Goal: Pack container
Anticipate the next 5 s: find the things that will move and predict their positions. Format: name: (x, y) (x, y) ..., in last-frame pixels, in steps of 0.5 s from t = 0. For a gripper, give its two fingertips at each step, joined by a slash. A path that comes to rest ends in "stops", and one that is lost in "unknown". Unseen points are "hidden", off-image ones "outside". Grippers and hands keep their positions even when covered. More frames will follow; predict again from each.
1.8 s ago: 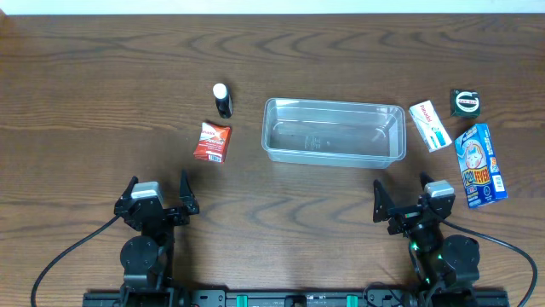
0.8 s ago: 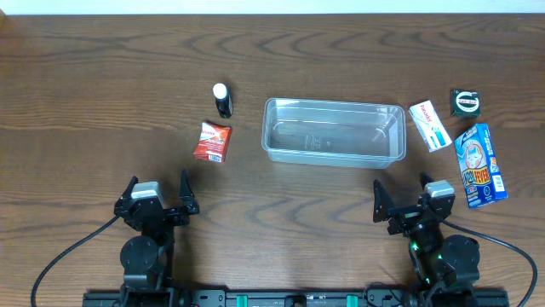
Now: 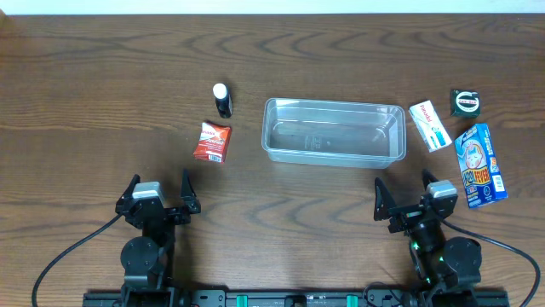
blue KoolFever box: (480, 165) (480, 165) (480, 165) (480, 165) (480, 165) (480, 165) (480, 165) (479, 165) (477, 165) (475, 165) (468, 163)
robot's left gripper: (137, 177)/(183, 173) (131, 159)/(187, 165) (112, 50)/(177, 60) (144, 38)/(196, 45) (158, 40)/(204, 46) (154, 33)/(199, 37) (171, 45)/(211, 48) stops
robot's right gripper: (378, 180)/(420, 172) (383, 173)/(427, 162) (433, 105)/(495, 104) (501, 79)/outside (474, 124)/(512, 133) (480, 135)/(520, 145) (471, 148)/(510, 160) (463, 160)/(493, 171) (479, 156)/(489, 160) (480, 159)/(486, 161) (480, 159)/(480, 159)

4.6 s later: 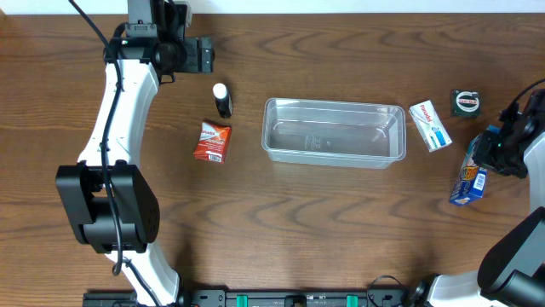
blue KoolFever box: (475, 165) (467, 163) (421, 80) (379, 83) (348, 109) (358, 136) (359, 142) (364, 150) (366, 153) (363, 146) (359, 148)
clear plastic container: (334, 132) (334, 132) (334, 132) (334, 132) (334, 132) (335, 135) (335, 136) (339, 139) stops
robot's right gripper: (480, 159)/(485, 161) (477, 158)/(477, 158) (453, 70)/(453, 70) (347, 83)/(347, 83) (348, 103)/(348, 103) (359, 129)/(359, 129) (356, 135)/(356, 135) (362, 146)/(362, 146) (363, 155)/(367, 138) (358, 141)/(366, 120) (334, 133)/(340, 122)

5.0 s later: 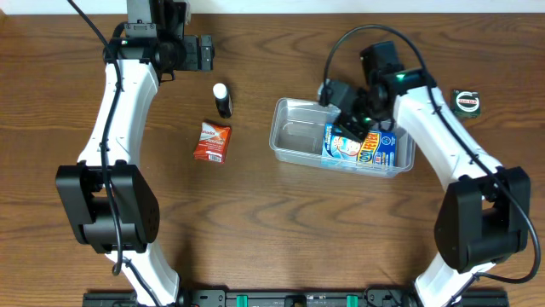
blue KoolFever box: (359, 148) (359, 148) (359, 148) (359, 148) (359, 148) (359, 148) (359, 148) (361, 148) (363, 145) (356, 138) (351, 139)
robot's right gripper: (334, 133)/(340, 122) (338, 111)/(338, 111) (428, 132)/(428, 132) (423, 147)/(423, 147) (417, 131)/(419, 132) (416, 118)/(416, 118) (408, 133)/(425, 139) (410, 138)/(422, 143) (415, 137)/(417, 138) (409, 126)/(410, 126) (393, 119)/(406, 119)

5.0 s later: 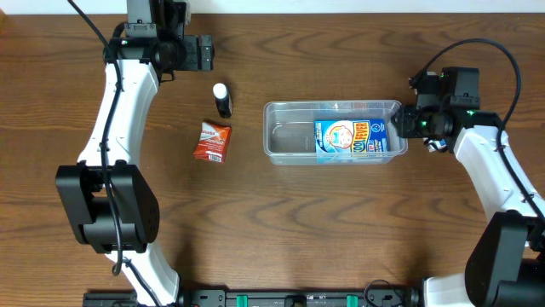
robot's right gripper: (393, 119)/(406, 119) (394, 109)/(412, 108) (446, 117)/(474, 121) (428, 137)/(466, 129) (423, 141)/(458, 130) (420, 142)/(447, 134) (424, 141)/(444, 135) (427, 135)/(447, 130) (430, 127)/(464, 119) (420, 138)/(450, 132) (422, 136)/(446, 132)

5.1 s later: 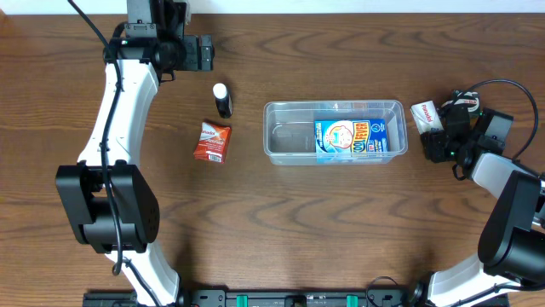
blue KoolFever box: (351, 139) (351, 139) (351, 139) (351, 139) (351, 139) (350, 140) (351, 145) (352, 147) (352, 150) stops
white Panadol box: (428, 126) (430, 125) (406, 112) (381, 101) (354, 126) (346, 137) (346, 137) (345, 135) (340, 142) (342, 145) (347, 147)
clear plastic container: (336, 132) (336, 132) (336, 132) (336, 132) (335, 132) (334, 133) (335, 136) (335, 136) (335, 139) stops
robot's right gripper: (423, 136)/(445, 133) (426, 136)/(442, 133) (443, 108)/(460, 105) (382, 119)/(395, 109) (366, 144)/(376, 130) (361, 153)/(367, 139) (357, 150)/(361, 136) (358, 145)/(362, 132) (353, 151)/(356, 138) (353, 157)/(360, 128) (353, 138)/(369, 108)

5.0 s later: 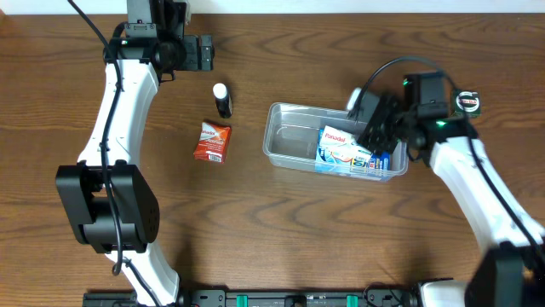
blue KoolFever box: (353, 153) (353, 153) (353, 153) (353, 153) (353, 143) stops
white Panadol box: (347, 147) (347, 147) (347, 147) (347, 147) (346, 136) stops
robot's right gripper: (353, 138)/(369, 108) (383, 146)/(383, 146) (387, 189)/(387, 189) (384, 182)/(384, 182) (389, 163)/(389, 163) (381, 168)/(381, 168) (455, 112)/(462, 113) (482, 94)/(509, 104) (461, 99)/(502, 102) (451, 102)/(489, 103) (450, 103)/(484, 106)

